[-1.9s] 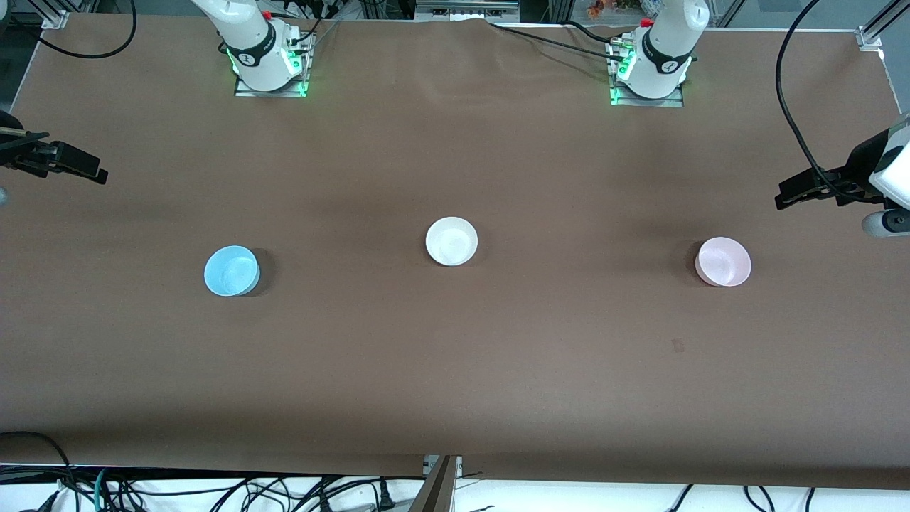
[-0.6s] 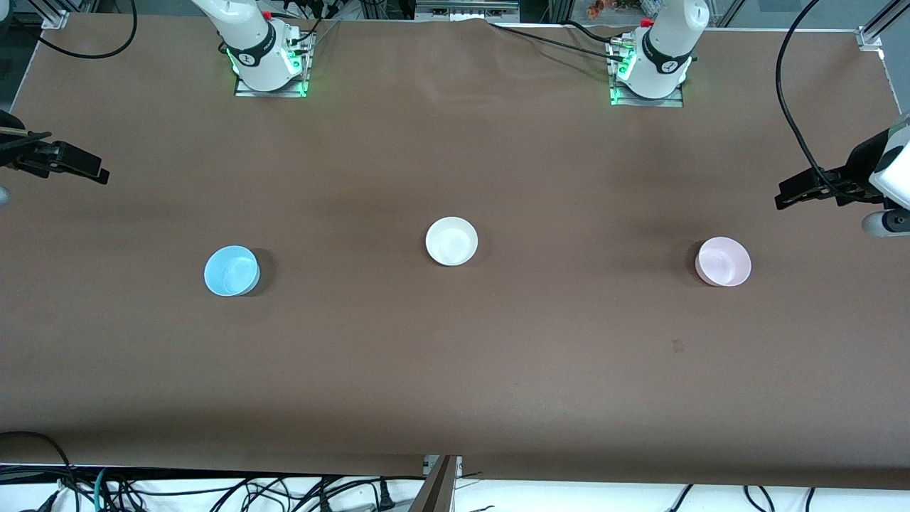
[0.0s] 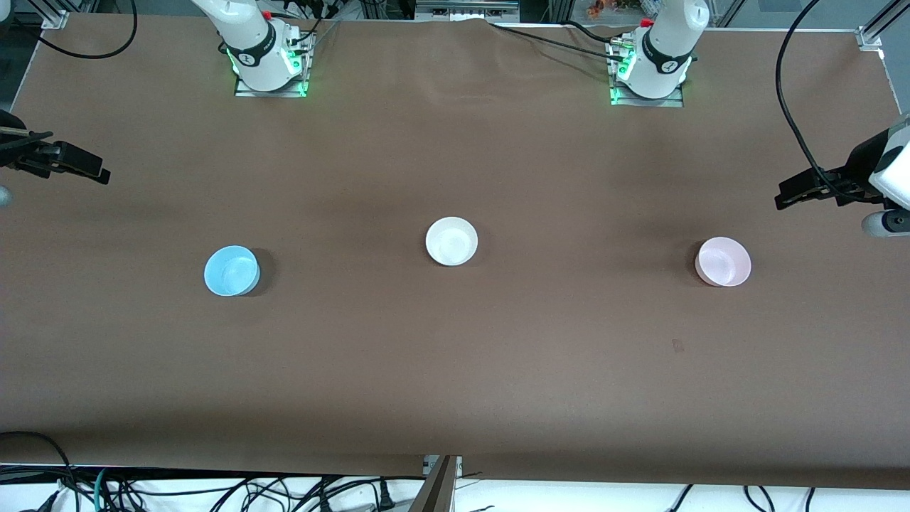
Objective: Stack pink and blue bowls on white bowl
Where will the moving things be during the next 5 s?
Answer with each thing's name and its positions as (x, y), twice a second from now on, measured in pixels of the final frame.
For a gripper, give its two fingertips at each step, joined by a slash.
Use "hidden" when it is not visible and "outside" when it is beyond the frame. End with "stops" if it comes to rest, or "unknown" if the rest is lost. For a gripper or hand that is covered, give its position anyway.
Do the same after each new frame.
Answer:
robot's left gripper: (779, 203)/(835, 199) (779, 203)/(835, 199) (779, 204)/(834, 200) (786, 206)/(839, 200) (805, 216)/(853, 204) (795, 239)/(838, 234) (778, 254)/(816, 253) (762, 265)/(794, 264) (745, 267)/(774, 267) (738, 265)/(763, 264) (740, 266)/(751, 265)
robot's right gripper: (52, 173)/(106, 178) (45, 176)/(100, 181) (56, 174)/(110, 179) (89, 182)/(141, 185) (91, 201)/(142, 204) stops

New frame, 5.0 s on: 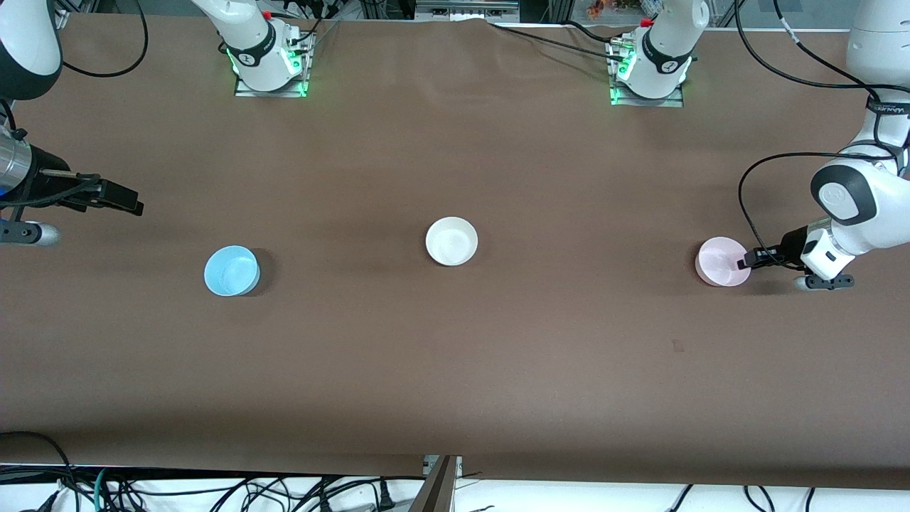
pink bowl: (722, 262) (723, 269) (712, 272) (642, 277) (563, 272) (486, 255) (457, 231) (447, 218) (447, 225) (449, 232) (452, 237)
robot's left gripper: (740, 266)/(751, 265) (744, 266)/(745, 266) (739, 272)/(740, 272) (671, 278)/(671, 278) (581, 267)/(582, 267) (506, 250)/(507, 250) (479, 230)/(480, 230) (469, 215)/(470, 216) (473, 225)/(474, 225) (474, 234)/(475, 234) (476, 236)/(477, 236)
robot's right gripper: (88, 206)/(139, 210) (88, 211)/(139, 214) (89, 212)/(140, 215) (89, 212)/(140, 215) (89, 212)/(140, 215) (90, 212)/(140, 215) (91, 213)/(142, 216) (131, 259)/(175, 262) (167, 300)/(208, 302) (205, 312)/(243, 314) (192, 302)/(230, 302)

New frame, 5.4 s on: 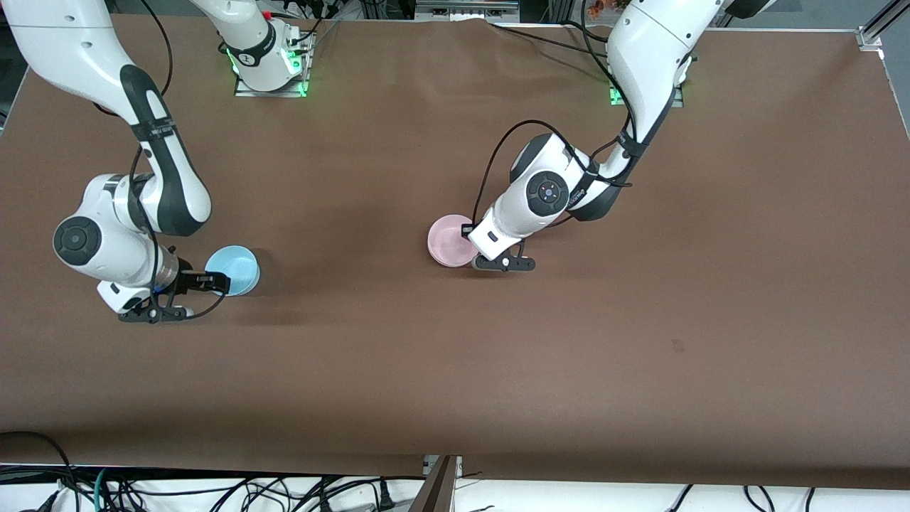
blue bowl: (232, 270) (232, 270) (232, 270) (232, 270) (228, 267) (238, 269) (276, 278) (358, 269) (407, 261) (454, 252) (462, 247)
robot's left gripper: (477, 240)/(478, 240) (469, 248)/(492, 249) (557, 272)/(596, 264) (692, 267)/(732, 255) (776, 245)/(826, 235) (788, 215)/(845, 209) (786, 210)/(842, 205) (778, 203)/(832, 200) (779, 210)/(833, 207) stops
robot's right gripper: (186, 289)/(225, 289) (182, 273)/(220, 271) (181, 271)/(219, 268) (187, 270)/(218, 267) (198, 269)/(212, 268) (214, 270)/(215, 270) (252, 277)/(253, 277) (330, 264)/(332, 265) (396, 259)/(398, 260) (431, 243)/(432, 243) (440, 238)/(441, 238)

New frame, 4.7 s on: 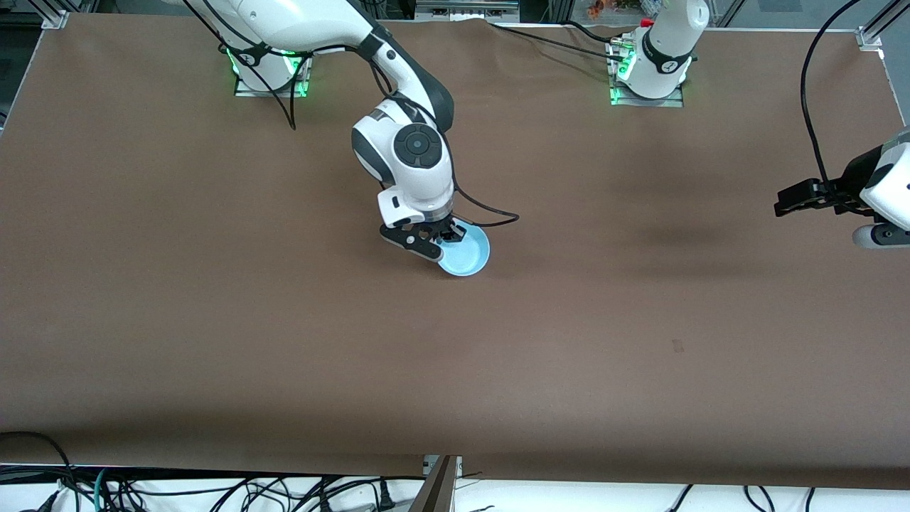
robot's right gripper: (438, 240)/(439, 240) (439, 236)/(440, 236) (438, 233)/(439, 234) (434, 230)/(435, 231) (433, 230)/(434, 230) (438, 235)/(439, 236) (437, 237)/(439, 238) (429, 238)/(446, 245) (404, 241)/(423, 249) (323, 211)/(348, 218) (153, 157)/(189, 161)

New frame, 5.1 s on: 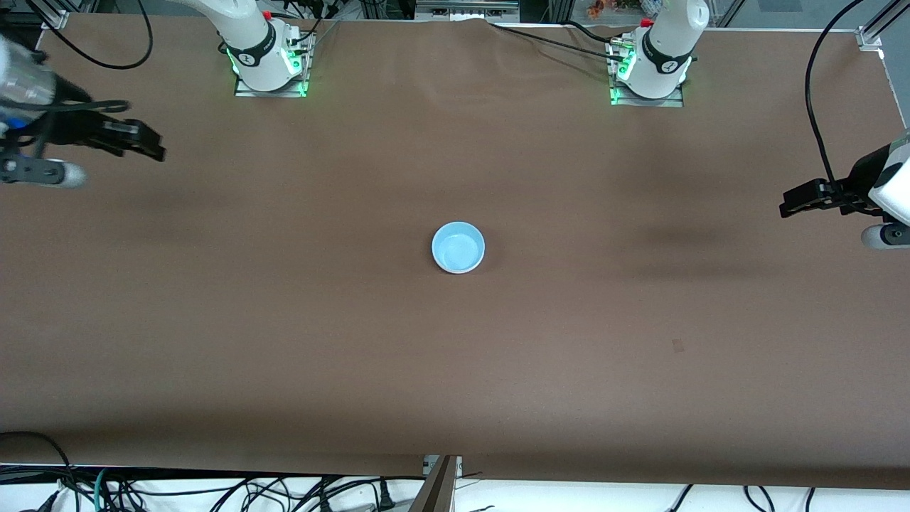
robot's right gripper: (127, 151)/(163, 156) (89, 154)/(124, 160) (91, 158)/(129, 164) (94, 161)/(132, 167) (83, 176)/(120, 181) (82, 175)/(118, 181) (96, 165)/(133, 169) (113, 165)/(150, 170) (111, 165)/(150, 170) stops

